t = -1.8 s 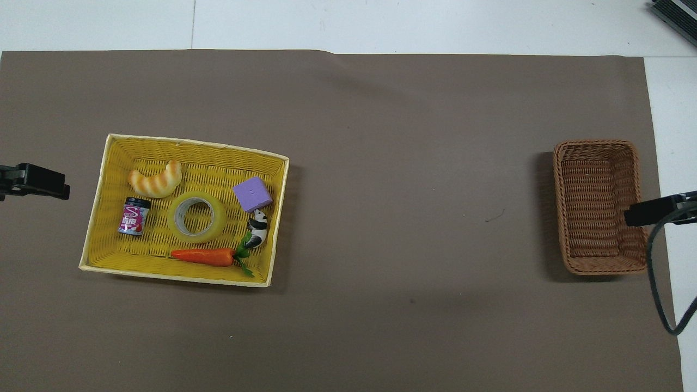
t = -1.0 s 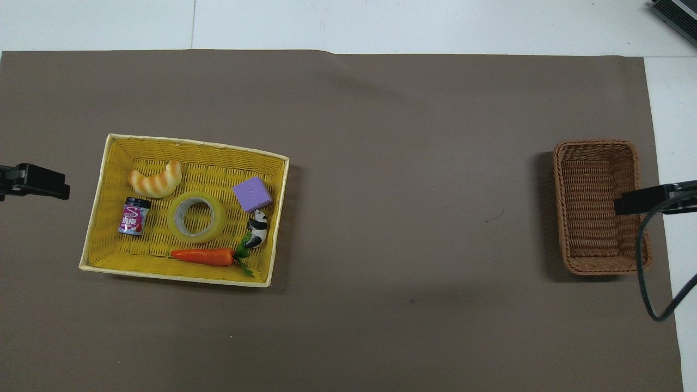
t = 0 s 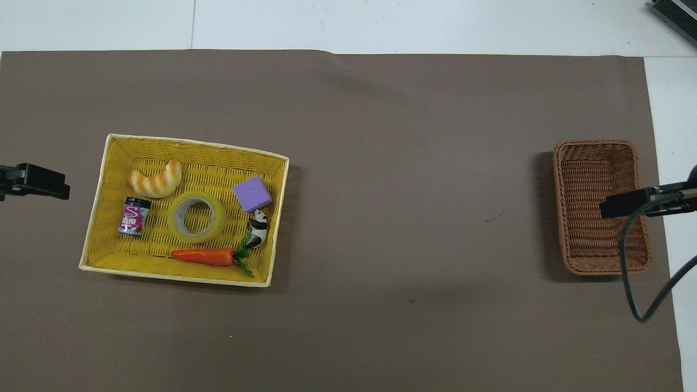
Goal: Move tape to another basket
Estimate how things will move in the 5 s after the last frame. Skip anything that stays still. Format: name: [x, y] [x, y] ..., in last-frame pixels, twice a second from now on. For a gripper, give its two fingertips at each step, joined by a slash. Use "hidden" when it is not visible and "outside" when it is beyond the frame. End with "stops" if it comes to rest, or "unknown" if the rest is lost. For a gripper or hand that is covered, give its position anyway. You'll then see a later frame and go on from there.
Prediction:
robot's left gripper: [62, 192]/[2, 194] [52, 192]/outside [52, 192]/outside [52, 186]/outside [53, 185]/outside [40, 187]/outside [88, 199]/[35, 199] [137, 209]/[91, 209] [178, 218]/[138, 223] [186, 215]/[156, 222] [180, 219]/[172, 221]
robot's right gripper: [661, 203]/[602, 208] [649, 198]/[591, 205] [647, 197]/[590, 203] [645, 192]/[588, 198] [641, 188]/[585, 194] [638, 199]/[583, 205] [627, 197]/[572, 203] [619, 189]/[565, 196] stops

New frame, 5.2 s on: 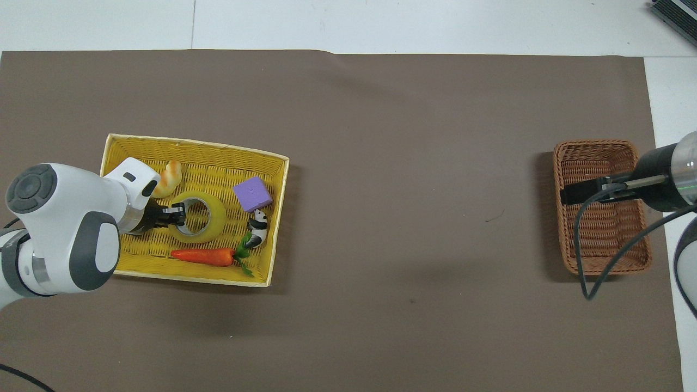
yellow tape roll: [197, 217] [183, 204] [166, 196] [228, 198] [286, 205] [331, 220] [361, 221] [376, 214] [379, 210] [378, 209] [389, 207]
robot's left gripper: [179, 221]/[170, 223] [164, 206]/[154, 208] [136, 193]/[125, 196] [205, 203]/[194, 206] [275, 212]/[264, 215] [316, 228]/[306, 230] [344, 224]/[334, 226] [357, 217]/[346, 220] [363, 205]/[327, 217] [295, 192]/[252, 211] [183, 183]/[133, 200]
robot's right gripper: [615, 191]/[562, 197] [579, 201]/[529, 204] [520, 219]/[471, 217] [483, 223]/[436, 212] [431, 237]/[387, 223] [411, 236]/[373, 213] [401, 235]/[368, 206] [389, 228]/[373, 214] [385, 222]/[382, 219] stops

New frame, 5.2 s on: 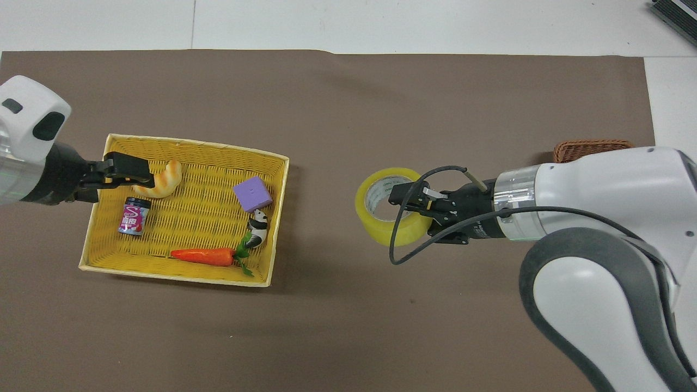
yellow tape roll: [394, 207] [431, 207] [595, 231] [621, 230] [617, 218] [611, 216] [601, 215] [601, 215] [602, 214] stops
robot's left gripper: [150, 181]/[98, 195] [83, 199]/[25, 205] [69, 200]/[8, 204] [64, 195]/[3, 200] [65, 185]/[3, 189] [61, 185]/outside stops
robot's right gripper: [396, 220]/[396, 220] [494, 221]/[494, 221] [607, 243]/[607, 243] [641, 231]/[641, 231] [617, 220]/[617, 220] [613, 217]/[613, 217] [599, 217]/[599, 217] [605, 215]/[590, 218] [617, 213]/[589, 217] [631, 195]/[602, 203] [619, 185]/[590, 196]

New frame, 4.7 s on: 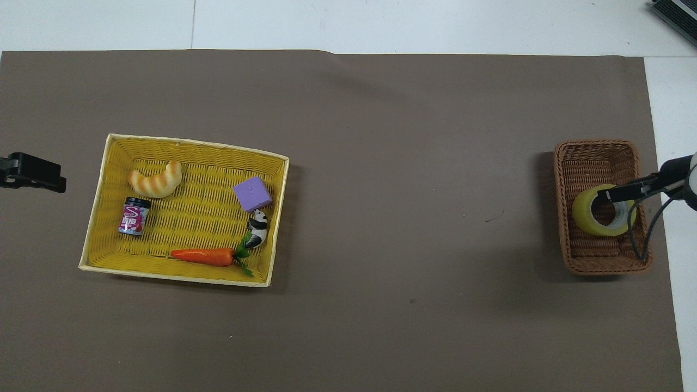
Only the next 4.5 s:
robot's right gripper: [624, 186]/[595, 196] [618, 183]/[587, 194] [577, 178]/[538, 181] [572, 182]/[531, 180] [605, 195]/[558, 191] [692, 200]/[630, 195] [693, 209]/[630, 205] outside/[641, 203] stops

